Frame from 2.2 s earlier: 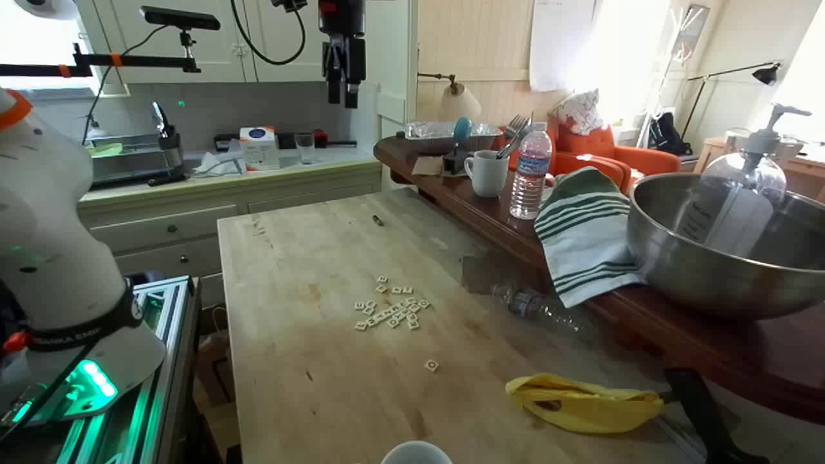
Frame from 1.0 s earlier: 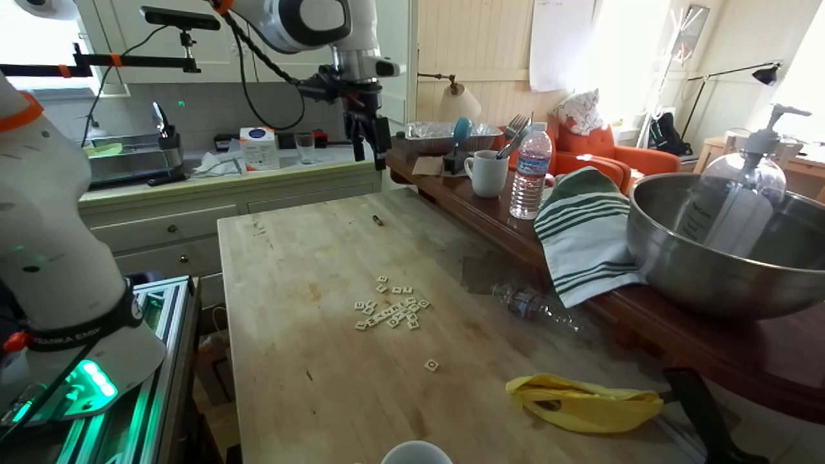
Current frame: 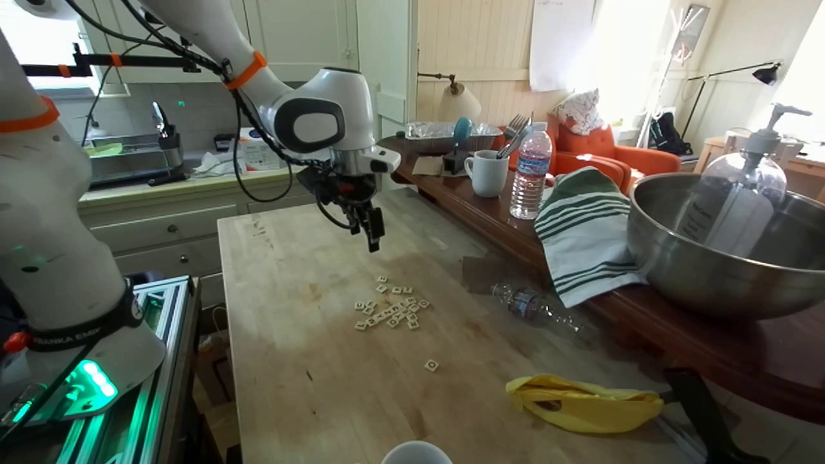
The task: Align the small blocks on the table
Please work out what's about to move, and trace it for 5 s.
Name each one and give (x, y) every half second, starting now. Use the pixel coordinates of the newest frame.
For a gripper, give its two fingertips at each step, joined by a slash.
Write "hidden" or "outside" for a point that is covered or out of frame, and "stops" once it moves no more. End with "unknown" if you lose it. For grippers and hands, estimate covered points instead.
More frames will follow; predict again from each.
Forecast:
gripper: (375, 249)/(357, 233) (374, 259)/(357, 242) (374, 266)/(360, 253) (382, 274)/(378, 271) (390, 278)/(389, 278) (392, 277)/(392, 277) (391, 276)/(391, 276) (390, 275)/(390, 274) (385, 276)/(385, 275) (378, 280)/(378, 280) (382, 287)/(382, 287)

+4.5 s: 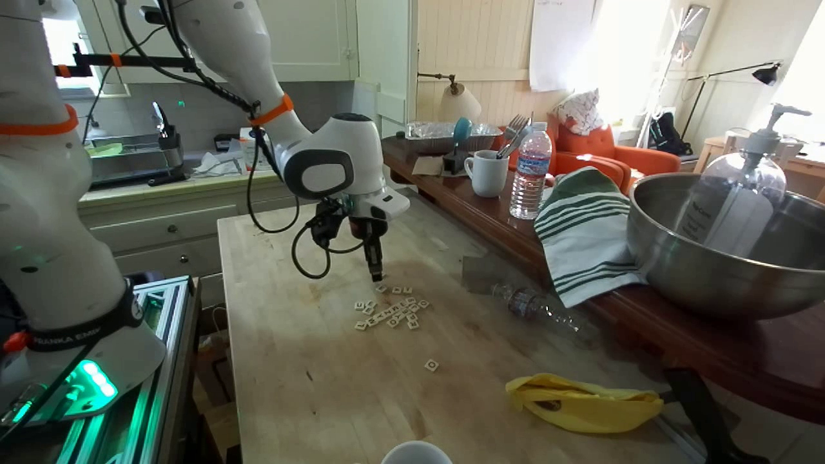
gripper: (378, 279)/(378, 279) (381, 287)/(381, 287) (382, 291)/(382, 291) (385, 285)/(385, 285) (385, 281)/(385, 281) (386, 280)/(386, 280) (387, 279)/(387, 278) (385, 279)/(385, 278) (385, 277)/(385, 277) (391, 279)/(391, 279) (394, 288)/(394, 288)

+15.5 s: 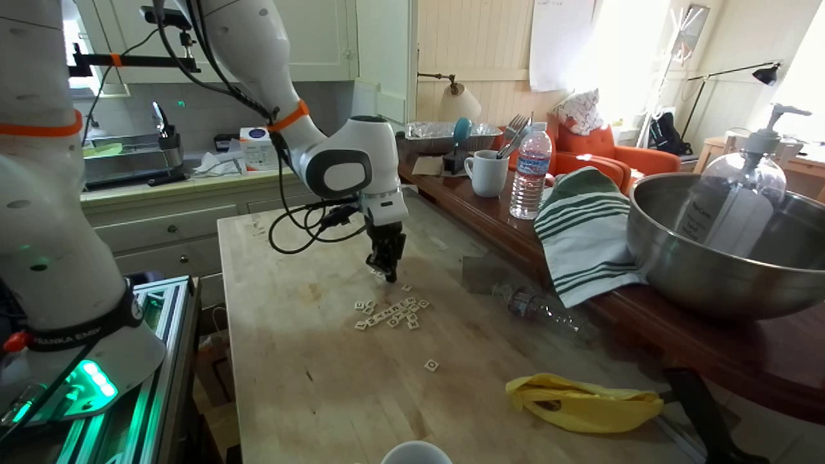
gripper: (392, 280)/(392, 280) (394, 279)/(394, 279) (402, 283)/(402, 283) (409, 283)/(410, 283) (412, 288)/(412, 287) (410, 285)/(410, 285) (407, 280)/(407, 280) stops

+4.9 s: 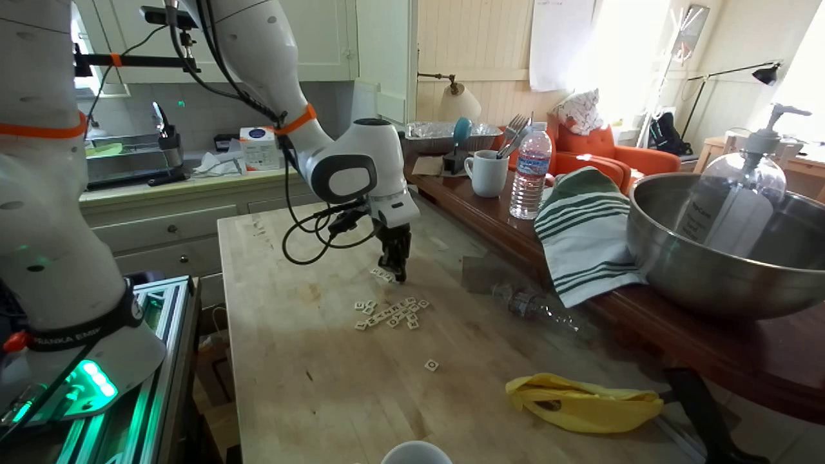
gripper: (402, 279)/(402, 279) (400, 279)/(400, 278) (397, 277)/(397, 277) (392, 280)/(392, 280) (394, 276)/(394, 276) (389, 279)/(389, 279) (389, 282)/(389, 282) (389, 281)/(389, 281) (389, 280)/(389, 280) (390, 277)/(390, 277) (390, 267)/(390, 266)

